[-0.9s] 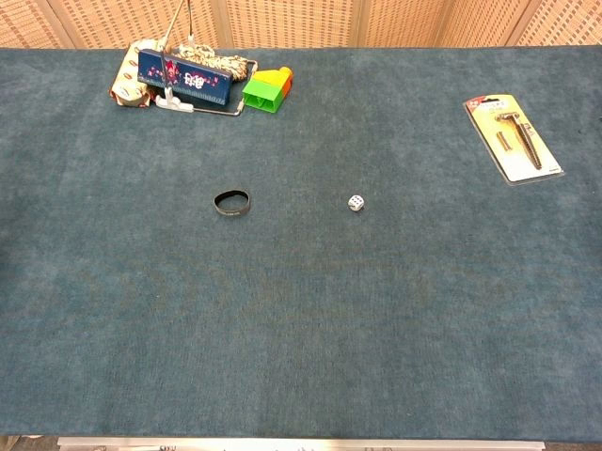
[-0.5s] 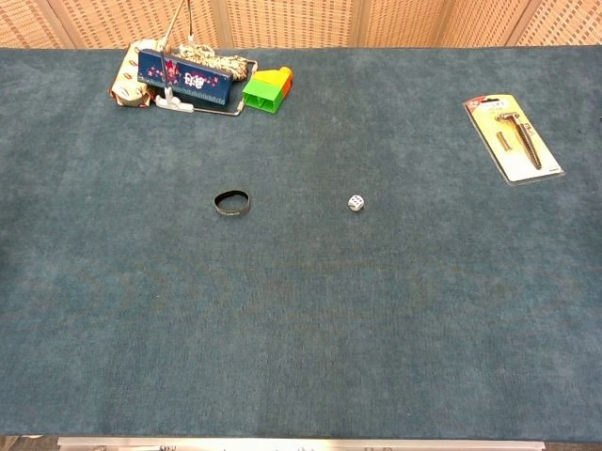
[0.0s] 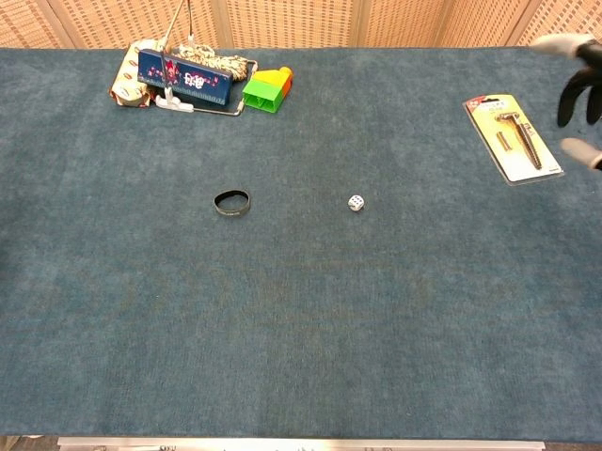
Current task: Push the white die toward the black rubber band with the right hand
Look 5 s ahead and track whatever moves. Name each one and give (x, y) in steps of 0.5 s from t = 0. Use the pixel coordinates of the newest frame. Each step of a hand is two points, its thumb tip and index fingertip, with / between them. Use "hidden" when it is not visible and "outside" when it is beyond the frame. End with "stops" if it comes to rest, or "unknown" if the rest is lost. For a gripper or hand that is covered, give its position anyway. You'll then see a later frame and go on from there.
white die: (356, 203) (356, 203) (356, 203) (356, 203) (356, 203) (349, 206) (342, 210) (340, 212) (331, 221) stops
right robot hand: (563, 143)/(530, 45) (487, 148)/(438, 100) (432, 171)/(382, 150) (414, 197)/(371, 183) (410, 204)/(372, 190) (395, 216)/(355, 202) (389, 214)/(346, 200) (386, 218)/(345, 204) (376, 228)/(334, 213) (404, 187)/(357, 164) outside

